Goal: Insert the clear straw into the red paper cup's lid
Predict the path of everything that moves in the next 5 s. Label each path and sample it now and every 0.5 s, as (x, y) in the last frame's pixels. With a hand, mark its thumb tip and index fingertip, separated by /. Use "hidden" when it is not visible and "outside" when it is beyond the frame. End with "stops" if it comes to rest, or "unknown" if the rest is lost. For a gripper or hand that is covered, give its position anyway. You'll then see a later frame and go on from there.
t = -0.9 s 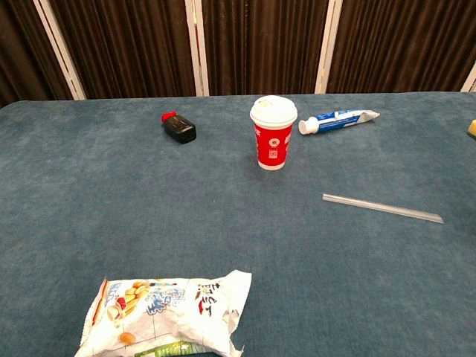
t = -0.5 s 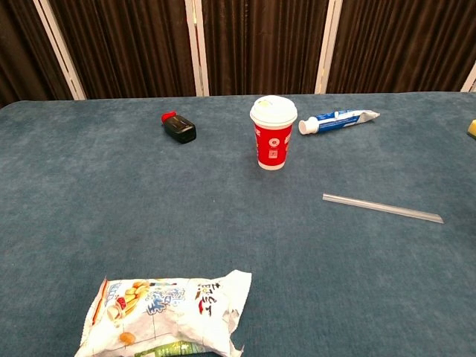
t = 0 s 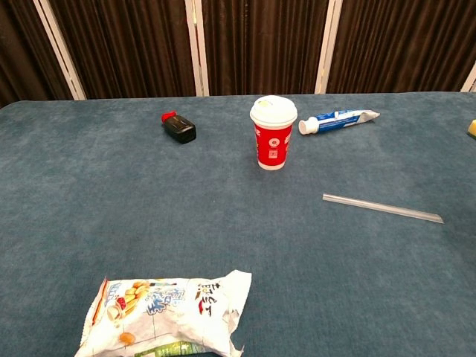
clear plastic straw: (382, 208) (382, 208) (382, 208) (382, 208) (382, 208) (382, 208) (382, 208) (383, 209) (384, 210) (378, 192) (376, 90)
five-fingered robot hand: outside (452, 164)/(450, 131) (396, 195)/(399, 173) (376, 209)/(379, 200) (377, 213)/(375, 199) (380, 211)/(377, 196) (382, 211)/(381, 200) (382, 213)/(383, 204) (382, 214)/(384, 206) (377, 197)/(378, 189) (374, 94)/(377, 86)

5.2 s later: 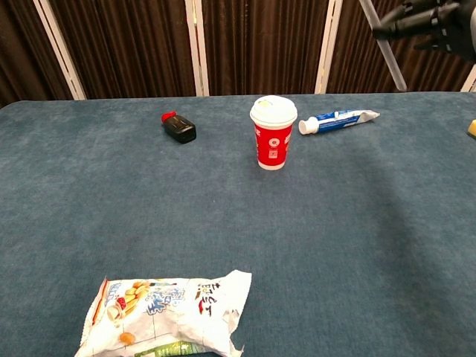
clear plastic straw: (377, 30) (333, 0) (304, 0) (283, 11) (271, 28) (272, 43) (272, 50) (272, 57) (270, 83) (268, 116) (268, 116)
five-fingered robot hand: (374, 33)/(379, 26) (332, 0)/(336, 0) (302, 0)/(306, 0) (280, 10)/(285, 9) (267, 28)/(274, 25) (269, 42)/(276, 39) (270, 49)/(277, 45) (269, 56)/(276, 52) (267, 63)/(274, 59) (268, 54)/(277, 49) (294, 32)/(307, 20)

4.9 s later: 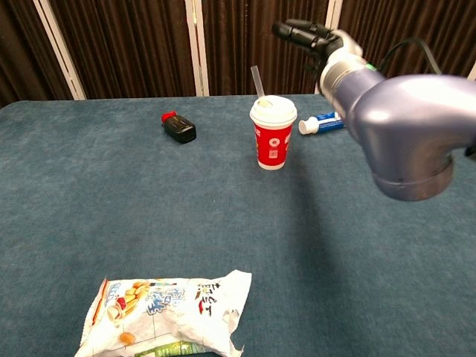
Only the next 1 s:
five-fingered robot hand: (274, 28)/(287, 22) (376, 46)/(385, 13) outside

